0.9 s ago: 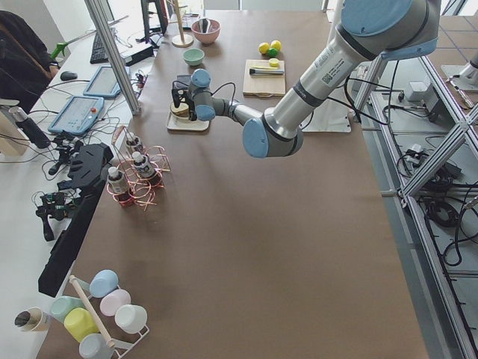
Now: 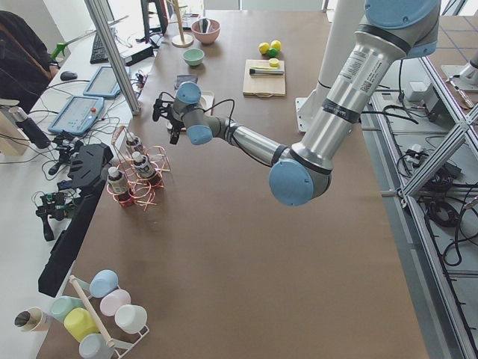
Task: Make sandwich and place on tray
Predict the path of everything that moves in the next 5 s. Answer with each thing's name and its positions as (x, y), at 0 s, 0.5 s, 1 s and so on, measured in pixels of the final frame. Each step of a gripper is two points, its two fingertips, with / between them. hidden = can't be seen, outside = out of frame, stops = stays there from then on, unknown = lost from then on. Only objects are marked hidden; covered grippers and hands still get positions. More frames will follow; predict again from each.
robot's left gripper: (173, 142)/(176, 124) (163, 175)/(171, 156) (168, 206)/(175, 183) (183, 228)/(188, 205) (183, 243)/(189, 218) (183, 243)/(189, 218) (183, 244)/(189, 218) (185, 254)/(191, 228) (187, 260)/(193, 234) stops
robot's right gripper: outside outside (234, 0)/outside (234, 3)/outside (234, 5)/outside stops

